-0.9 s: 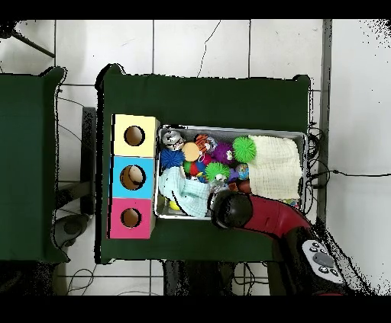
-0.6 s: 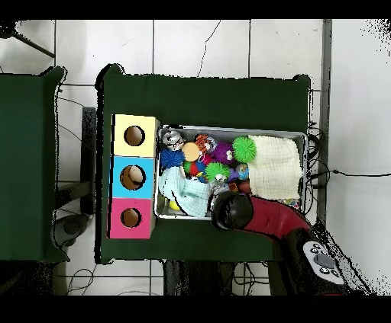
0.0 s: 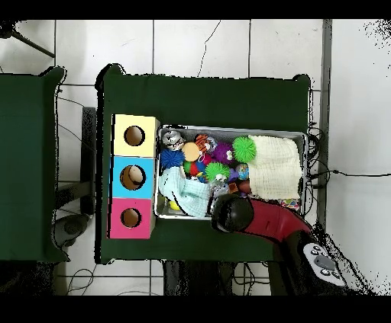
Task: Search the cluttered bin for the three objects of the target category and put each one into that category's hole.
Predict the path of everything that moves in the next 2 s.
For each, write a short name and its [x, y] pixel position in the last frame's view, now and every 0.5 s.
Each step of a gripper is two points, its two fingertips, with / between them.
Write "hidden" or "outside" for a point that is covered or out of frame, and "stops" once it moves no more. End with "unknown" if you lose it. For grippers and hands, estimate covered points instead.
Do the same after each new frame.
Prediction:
gripper: [217, 206]/[228, 209] [217, 205]/[229, 207] [221, 198]/[232, 201] [220, 192]/[232, 194] [220, 192]/[231, 195]

